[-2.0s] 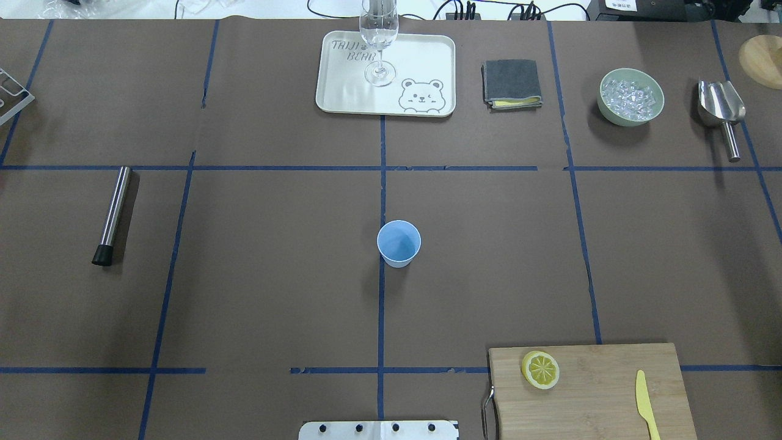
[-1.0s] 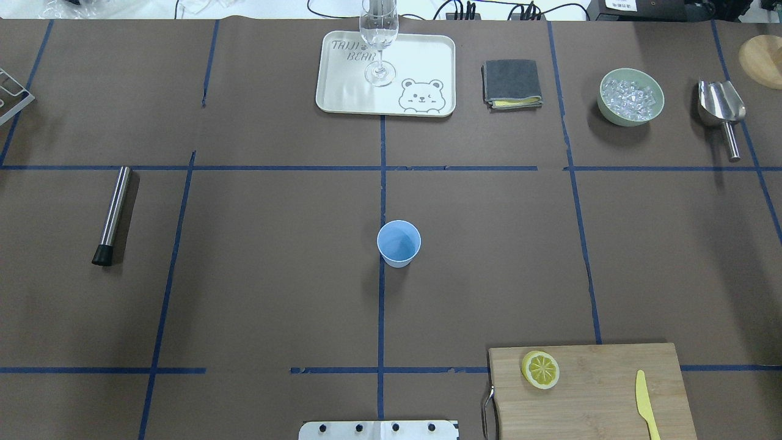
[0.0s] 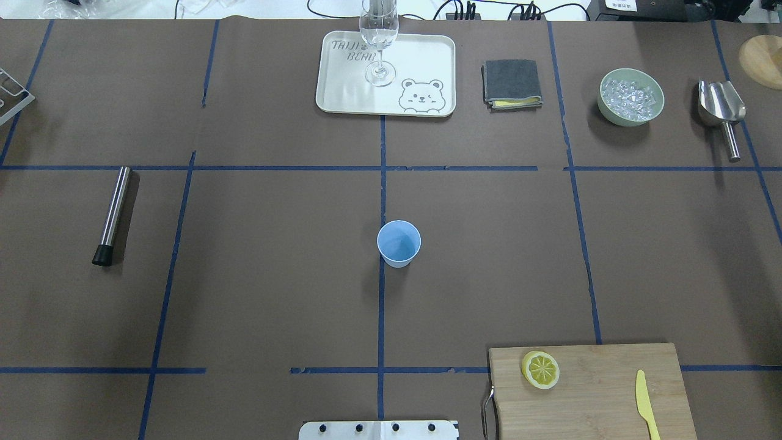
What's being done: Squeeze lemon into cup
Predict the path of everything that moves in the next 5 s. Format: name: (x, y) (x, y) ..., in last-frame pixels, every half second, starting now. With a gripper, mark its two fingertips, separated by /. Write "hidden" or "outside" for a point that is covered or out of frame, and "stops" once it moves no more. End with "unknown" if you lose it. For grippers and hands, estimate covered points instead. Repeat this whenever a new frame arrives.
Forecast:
robot's right gripper: outside outside (688, 238)/(730, 244) (585, 303)/(629, 304) (523, 326)/(573, 330) (519, 351)/(570, 352) (520, 362)/(571, 362) (522, 365)/(572, 365) (525, 366)/(568, 366) (530, 366)/(561, 366) (540, 366)/(555, 366)

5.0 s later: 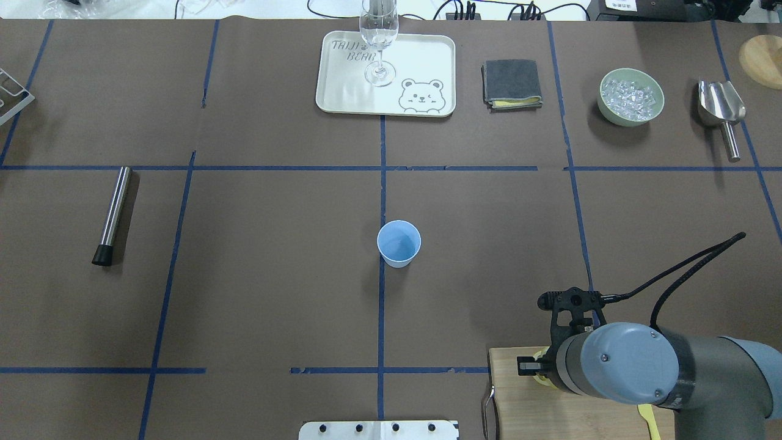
lemon slice: (550, 367) (549, 359) (545, 348) (494, 305) (442, 245) (421, 241) (401, 236) (400, 242) (400, 244) stops
robot's right gripper: (538, 366)/(556, 366) (540, 361)/(554, 361) (525, 348)/(540, 349) (473, 304)/(484, 305) (427, 243)/(437, 245) (402, 223)/(415, 226) (387, 232)/(409, 237) (386, 242)/(412, 248) (386, 242)/(413, 248) (386, 239)/(415, 246) (382, 237)/(420, 245)

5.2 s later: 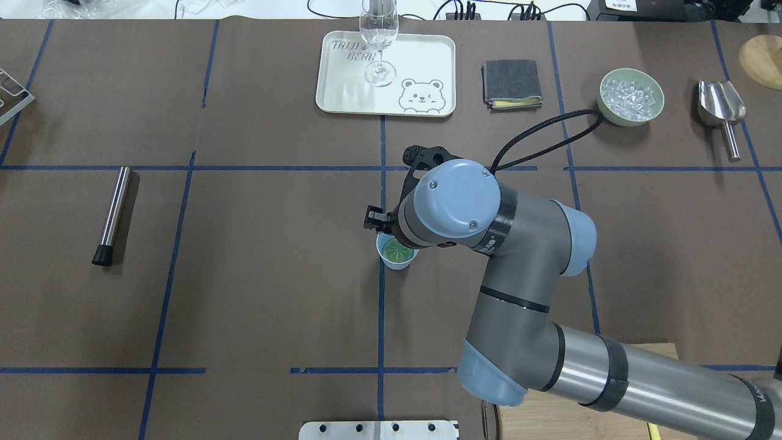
steel muddler with black tip: (114, 216) (114, 216) (114, 216) (114, 216) (114, 216) (114, 216) (114, 216) (121, 203) (146, 163) (263, 151) (372, 145)
robot's left gripper: outside outside (2, 187)/(42, 195) (64, 184)/(105, 189) (91, 191)/(131, 197) (108, 196)/(142, 202) (119, 200)/(137, 203) (128, 186)/(140, 189) (151, 144)/(165, 146) (298, 136)/(313, 140) (379, 117)/(397, 122)
robot's right gripper: (383, 228)/(421, 237) (444, 203)/(487, 218) (558, 198)/(606, 211) (622, 198)/(672, 205) (630, 199)/(680, 205) (629, 199)/(680, 205) (628, 198)/(680, 205) (628, 198)/(679, 204) (628, 196)/(680, 202) (642, 194)/(695, 201) (649, 197)/(701, 205)

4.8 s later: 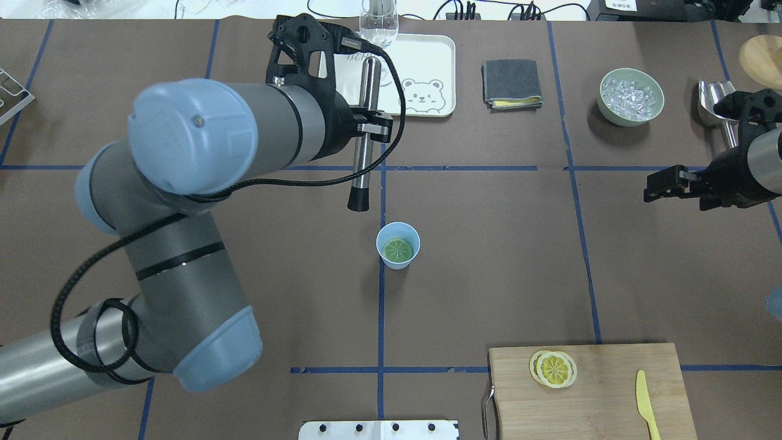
steel muddler with black tip: (364, 134) (386, 161) (392, 174) (397, 184) (400, 193) (400, 201) (401, 209) (402, 206) (407, 191) (395, 158) (292, 134)
robot's left gripper: (362, 116)/(379, 120) (386, 142)/(403, 146) (388, 161)/(404, 167) (392, 167)/(409, 172) (395, 172)/(411, 178) (396, 185)/(412, 190) (397, 190)/(412, 195) (397, 190)/(412, 196) (406, 171)/(423, 178) (388, 132)/(407, 139) (289, 113)/(306, 120)

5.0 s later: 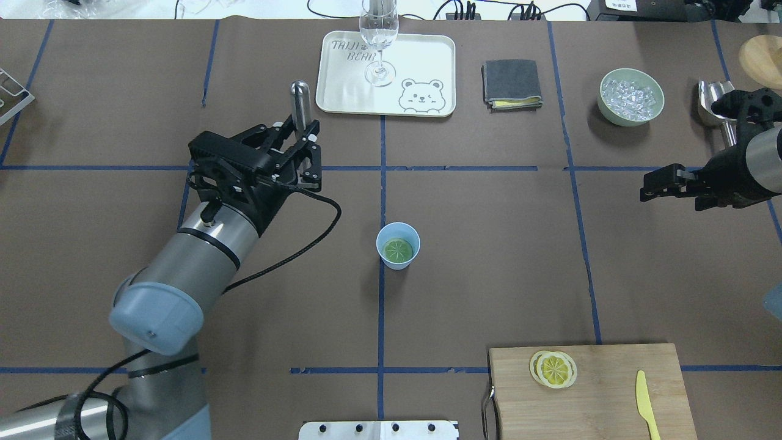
steel muddler with black tip: (303, 134) (193, 131) (126, 159) (115, 191) (105, 221) (108, 221) (110, 220) stops
robot's left gripper: (299, 116)/(316, 123) (189, 107)/(204, 115) (129, 140)/(143, 146) (103, 186)/(117, 188) (107, 205)/(121, 205) (113, 204)/(127, 205) (115, 204)/(128, 205) (114, 206)/(128, 208) (116, 208)/(130, 209) (105, 204)/(142, 208) (95, 179)/(142, 184)

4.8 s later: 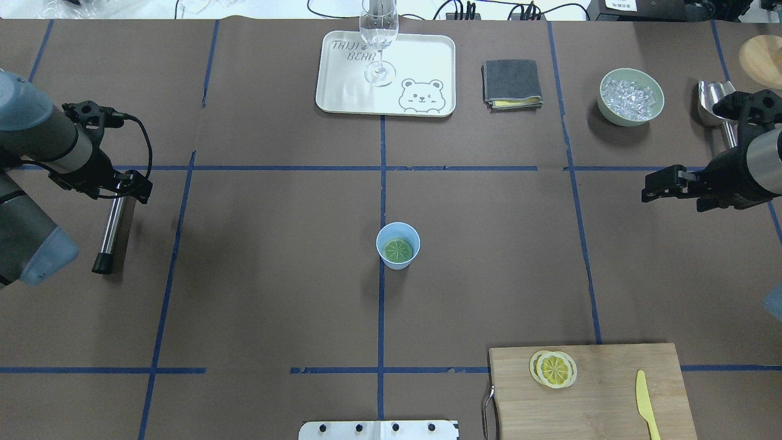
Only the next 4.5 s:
robot's left gripper: (102, 195)/(147, 200) (36, 130)/(86, 139) outside outside outside outside outside outside outside outside
robot's right gripper: (646, 196)/(698, 205) (664, 185)/(716, 193) (754, 162)/outside outside outside outside outside outside stops

